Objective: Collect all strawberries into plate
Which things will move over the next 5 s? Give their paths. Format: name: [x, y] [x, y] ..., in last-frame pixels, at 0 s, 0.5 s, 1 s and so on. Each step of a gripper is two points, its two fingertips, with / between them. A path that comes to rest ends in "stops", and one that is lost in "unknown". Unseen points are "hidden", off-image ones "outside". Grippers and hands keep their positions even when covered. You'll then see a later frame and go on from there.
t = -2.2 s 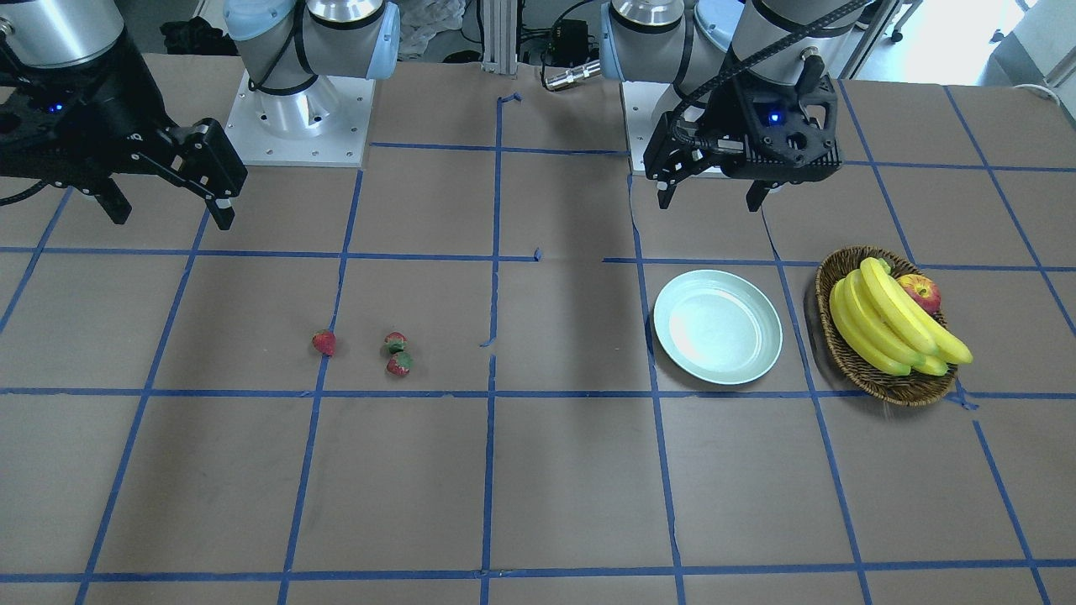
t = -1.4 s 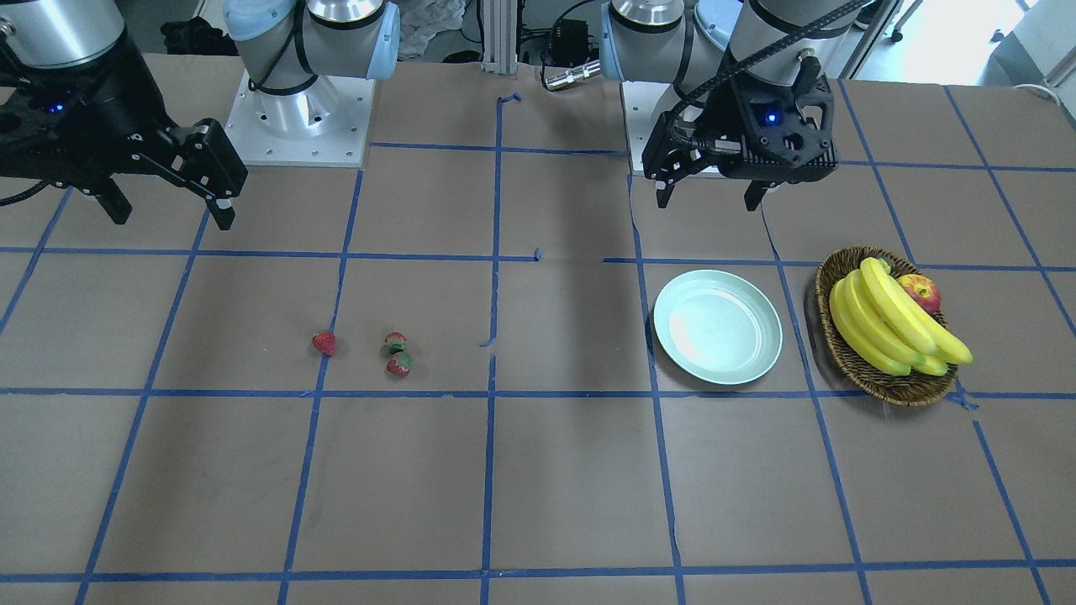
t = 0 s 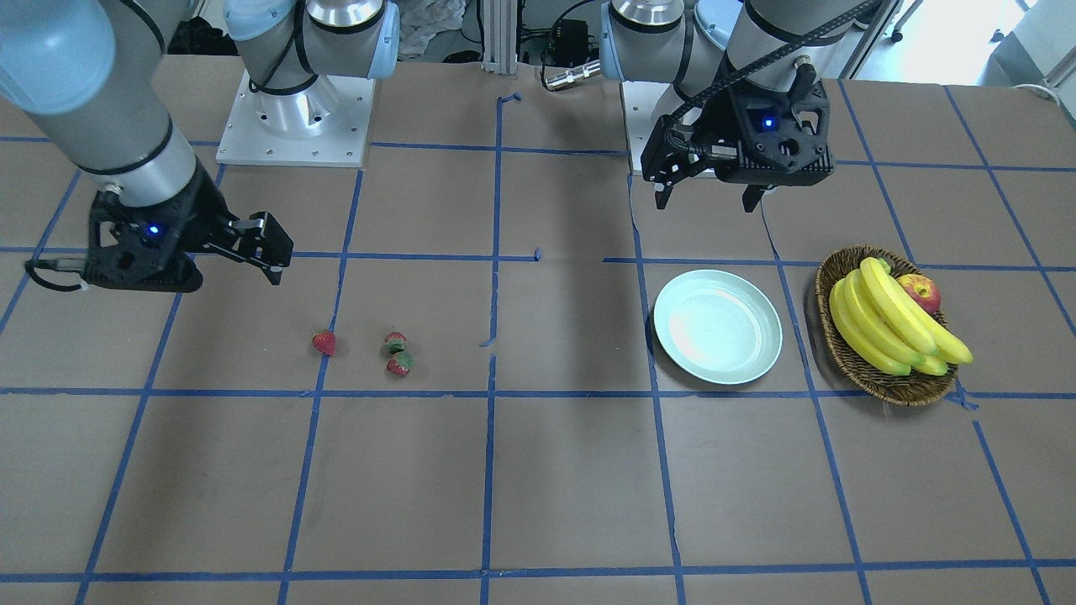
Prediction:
red strawberry: [325, 343] [323, 344] [322, 345] [321, 346] [315, 358] [412, 336] [483, 318] [506, 311] [516, 308] stops
robot's right gripper: [272, 276]/[191, 273] [333, 321]/[270, 319] [349, 333]/[292, 333] [334, 347]/[307, 347] [327, 359]/[305, 358] [415, 349]/[393, 347] [515, 311]/[494, 309] [528, 304]/[502, 301] [494, 324]/[436, 320] [430, 355]/[370, 352] [425, 362]/[371, 360]

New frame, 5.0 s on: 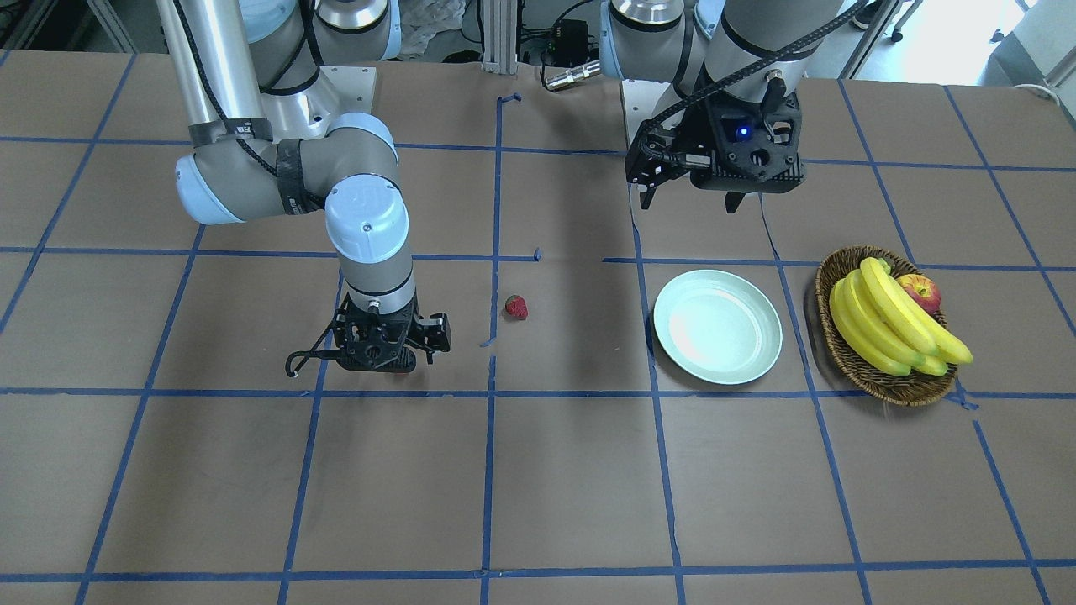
strawberry with green leaves: hidden hidden hidden [395, 343] [395, 343] [395, 343] hidden hidden hidden hidden [555, 306]
robot's right gripper: [426, 362]/[371, 359] [419, 370]/[381, 368] [428, 376]/[404, 374] [521, 354]/[498, 351] [544, 358]/[521, 355] [531, 348]/[472, 344] [432, 343]/[372, 343] [418, 340]/[366, 340] [404, 342]/[384, 342] [450, 349]/[430, 348] [554, 306]/[534, 305]

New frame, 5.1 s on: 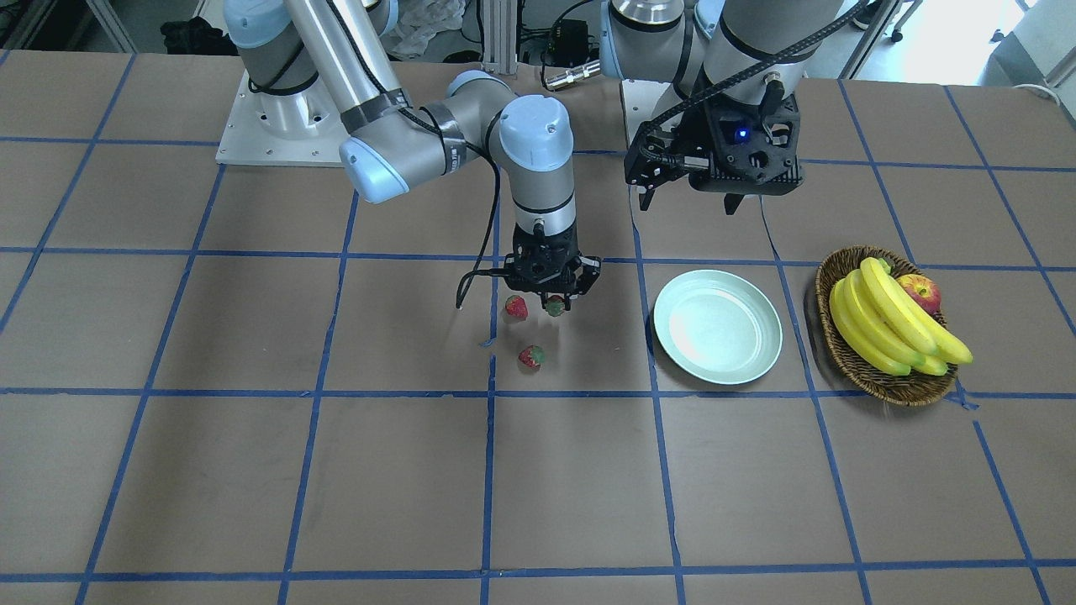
strawberry with green leaves: [555, 306] [574, 312] [593, 318] [593, 319] [592, 319] [592, 319] [592, 319] hidden hidden hidden hidden
robot's left gripper: [724, 208]/[646, 206] [724, 208]/[646, 206] [724, 207]/[646, 205] [724, 208]/[646, 205] [724, 208]/[646, 205] [723, 209]/[646, 207] [680, 257]/[611, 255] [632, 296]/[575, 297] [619, 314]/[567, 314] [608, 323]/[574, 323] [616, 332]/[596, 332]
robot's right gripper: [565, 306]/[546, 305] [584, 311]/[549, 309] [507, 290]/[445, 292] [371, 239]/[292, 242] [295, 195]/[207, 198] [280, 218]/[188, 218] stops

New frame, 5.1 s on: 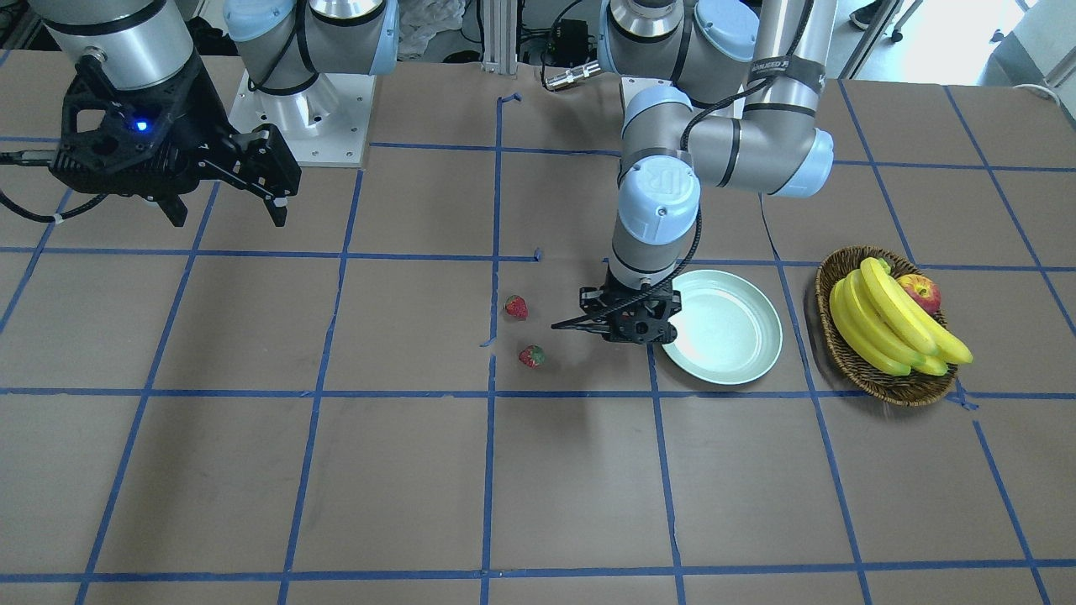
strawberry with green leaves: [531, 358] [531, 358] [531, 358] hidden hidden hidden hidden hidden hidden [696, 329] [696, 329]
robot's left gripper: [634, 330]/[614, 329] [709, 312]/[688, 311] [682, 313]/[625, 317] [589, 340]/[532, 353] [555, 352]/[514, 362] [561, 358]/[540, 362] [686, 340]/[664, 342] [717, 322]/[684, 326] [620, 310]/[565, 326] [547, 304]/[497, 321] [536, 301]/[500, 312]

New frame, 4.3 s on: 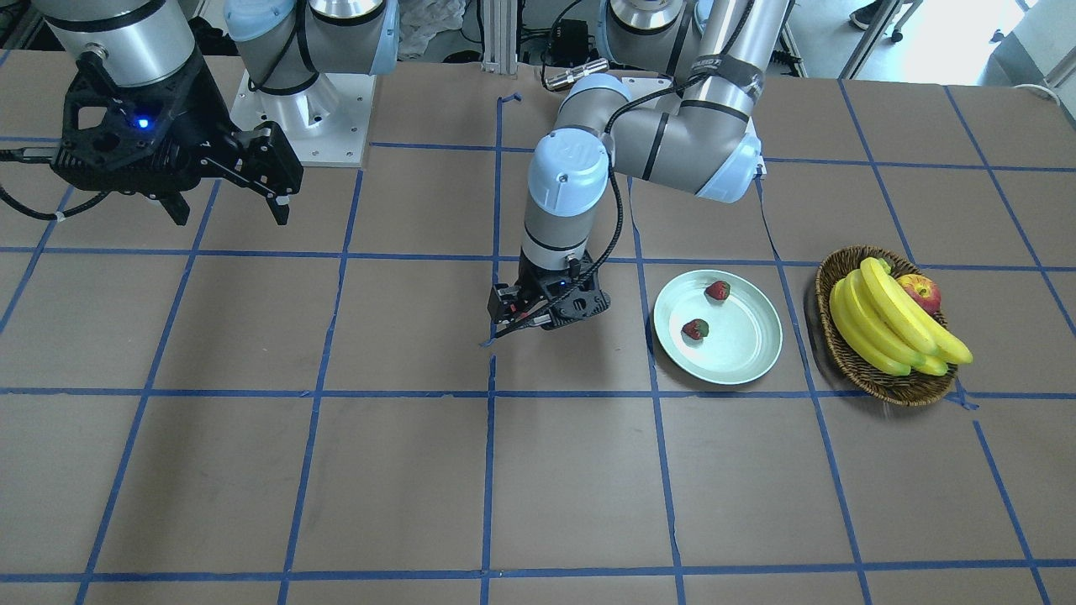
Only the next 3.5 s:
red strawberry: [516, 308] hidden hidden hidden hidden [750, 308] [754, 315] [755, 318]
robot's left gripper: [566, 308]/[513, 327] [543, 298]/[497, 313] [525, 309]/[506, 314] [602, 323]/[582, 327] [734, 321]/[714, 323] [767, 311]/[724, 314] [743, 274]/[674, 275] [744, 211]/[666, 210]

